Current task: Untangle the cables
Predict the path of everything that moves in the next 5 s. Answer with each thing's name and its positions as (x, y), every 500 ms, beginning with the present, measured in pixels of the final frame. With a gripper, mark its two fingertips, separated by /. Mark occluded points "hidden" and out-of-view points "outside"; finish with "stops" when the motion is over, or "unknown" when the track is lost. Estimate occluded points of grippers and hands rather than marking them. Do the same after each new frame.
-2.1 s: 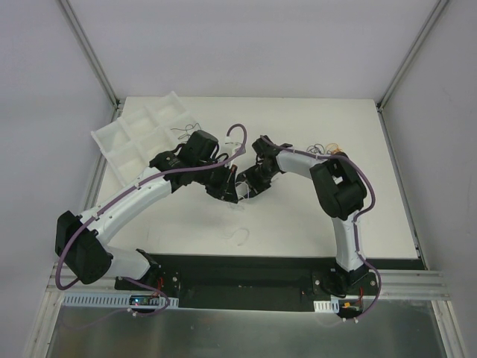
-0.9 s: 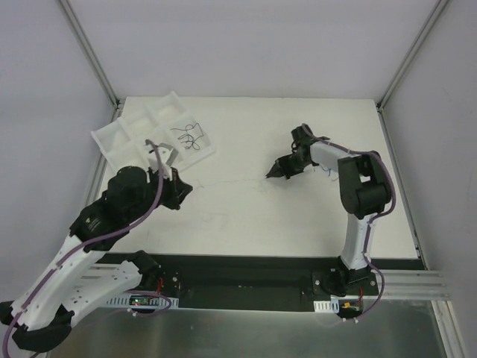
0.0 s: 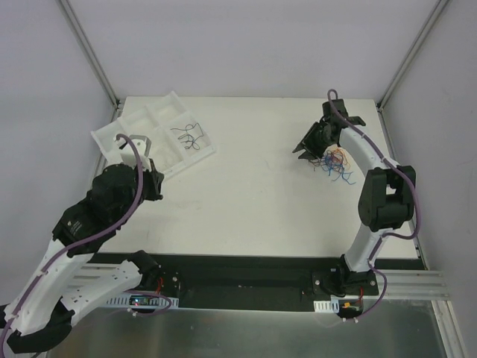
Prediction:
white cable: (179, 201) (200, 187) (213, 186) (203, 199) (202, 200) (203, 199) (207, 195) (199, 183) (166, 160) (158, 153) (162, 155)
robot's left gripper: (162, 173)/(163, 174) (206, 154)/(207, 154) (202, 177)/(203, 177) (191, 193)/(199, 191) (180, 194)/(206, 191) (175, 201)/(199, 195) (193, 195)/(205, 193) (188, 181)/(189, 181) (150, 139)/(151, 139) (141, 134)/(142, 134) (153, 156)/(154, 156)
robot's right gripper: (293, 152)/(298, 157) (279, 169)/(294, 176) (278, 180)/(293, 187) (273, 187)/(289, 191) (274, 188)/(290, 192) stops

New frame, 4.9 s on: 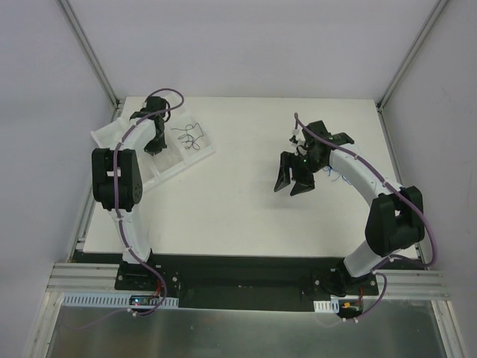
tangle of coloured cables: (329, 160) (329, 160) (329, 160) (329, 160) (329, 160) (329, 160) (329, 160) (308, 179) (274, 197) (267, 200) (267, 200)
blue cable: (336, 169) (336, 169) (336, 169) (336, 169) (336, 169) (336, 169) (336, 169) (302, 189) (259, 198) (251, 198) (251, 198)
robot's left gripper: (151, 153)/(152, 153) (151, 151)/(161, 149) (161, 154)/(178, 151) (188, 189)/(203, 191) (203, 187)/(215, 189) (212, 181)/(224, 183) (204, 183)/(218, 186) (205, 186)/(218, 188) (217, 187)/(230, 187) (231, 192)/(244, 194) (236, 193)/(248, 189)
robot's right gripper: (275, 190)/(290, 194) (277, 190)/(292, 194) (304, 147)/(320, 155) (340, 144)/(352, 154) (266, 181)/(281, 186) (332, 168)/(345, 179) (341, 173)/(350, 177) (295, 193)/(295, 193) (250, 200)/(259, 202) (270, 189)/(280, 193) (267, 191)/(276, 194)

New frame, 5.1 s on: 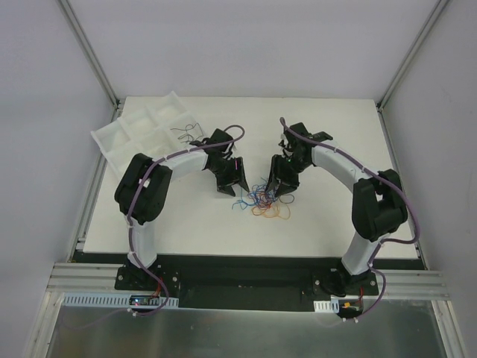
tangle of coloured cables: (267, 200) (268, 200) (279, 196) (299, 195) (307, 195) (307, 195) (307, 195) (307, 195) (320, 196) (337, 197) (343, 196)
blue cable: (251, 198) (251, 192) (256, 179) (223, 135) (157, 143) (212, 162) (231, 180) (243, 187) (260, 187) (276, 187) (278, 186)
robot's left gripper: (237, 194)/(249, 190) (245, 182)/(246, 182) (248, 159)/(249, 159) (187, 74)/(188, 75) (140, 43)/(141, 43) (209, 133)/(210, 133) (193, 172)/(194, 172) (218, 175)/(219, 175) (260, 180)/(264, 180) (248, 191)/(260, 192) (238, 190)/(254, 195)
robot's right gripper: (266, 192)/(274, 196) (258, 195)/(271, 198) (261, 198)/(276, 201) (290, 198)/(305, 202) (297, 197)/(311, 201) (296, 197)/(310, 201) (296, 197)/(310, 201) (295, 197)/(309, 201) (295, 197)/(309, 201) (325, 198)/(339, 204) (311, 163)/(332, 169)

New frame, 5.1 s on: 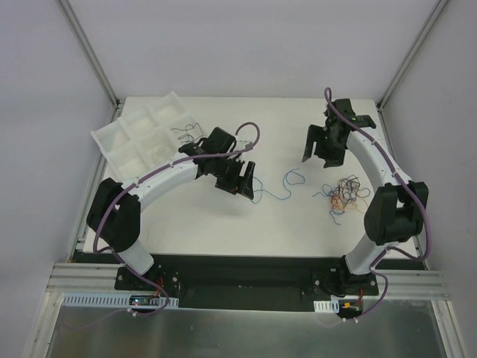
blue cable: (278, 186) (276, 187) (265, 193) (238, 210) (238, 210) (239, 210) (242, 209) (240, 205) (227, 196) (215, 187) (168, 163)
robot's left gripper: (237, 192)/(253, 196) (231, 202)/(246, 207) (222, 200)/(238, 203) (220, 203)/(236, 205) (215, 211)/(234, 213) (226, 218)/(244, 218) (241, 211)/(255, 209) (247, 208)/(253, 207) (244, 202)/(245, 202) (214, 183)/(215, 183) (159, 153)/(159, 152)
robot's right gripper: (304, 161)/(324, 166) (281, 176)/(297, 177) (268, 187)/(269, 187) (245, 184)/(256, 189) (268, 192)/(278, 196) (265, 206)/(272, 208) (257, 212)/(261, 213) (254, 215)/(257, 216) (256, 213)/(261, 214) (267, 196)/(280, 195) (271, 195)/(284, 195)

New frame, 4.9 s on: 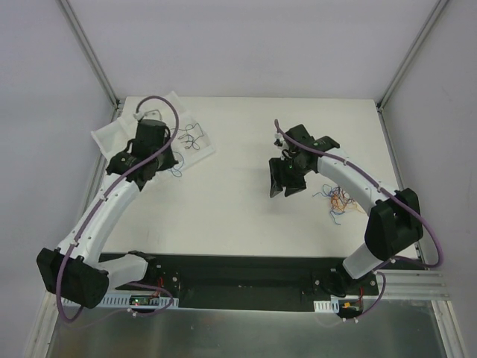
blue cable: (172, 163) (153, 160) (154, 168) (157, 166) (160, 162) (136, 155) (128, 163) (136, 172) (135, 172) (134, 172) (131, 171)
robot's left gripper: (169, 159)/(170, 159) (149, 154)/(149, 154) (153, 166)/(153, 165) (156, 165)/(157, 165) (158, 155)/(159, 154) (139, 149)/(140, 149) (131, 163)/(131, 162) (129, 168)/(139, 160) (131, 162)/(146, 148) (154, 158)/(171, 146) (227, 173)/(243, 177)
robot's right gripper: (271, 196)/(285, 195) (271, 196)/(284, 196) (267, 192)/(280, 193) (266, 191)/(280, 193) (272, 194)/(285, 196) (276, 195)/(290, 198) (275, 194)/(288, 197) (273, 189)/(287, 193) (271, 184)/(285, 188) (279, 180)/(293, 184) (352, 171)/(365, 181)

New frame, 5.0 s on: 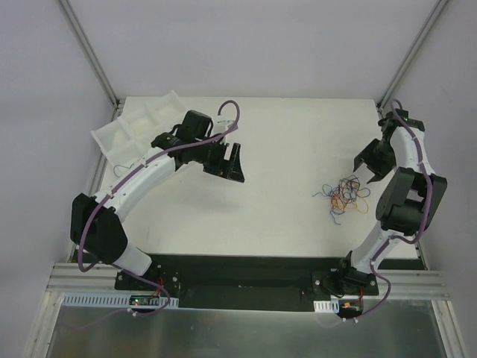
tangle of coloured cables: (344, 196) (343, 197) (297, 209) (278, 218) (274, 221) (274, 221) (274, 221) (274, 221) (274, 221) (274, 216) (273, 194)
robot's left gripper: (228, 174)/(244, 178) (225, 180)/(241, 185) (225, 181)/(240, 186) (233, 186)/(245, 187) (253, 205)/(261, 206) (260, 207)/(261, 207) (255, 205)/(263, 207) (261, 218)/(266, 220) (264, 218)/(265, 219) (269, 187)/(270, 187) (261, 123)/(262, 123)
robot's right gripper: (355, 172)/(367, 182) (341, 190)/(354, 199) (290, 201)/(303, 207) (275, 195)/(289, 199) (277, 208)/(290, 210) (275, 213)/(288, 215) (275, 214)/(288, 216) (275, 214)/(287, 217) (274, 216)/(287, 219) (282, 219)/(293, 221) (294, 221)/(306, 222)

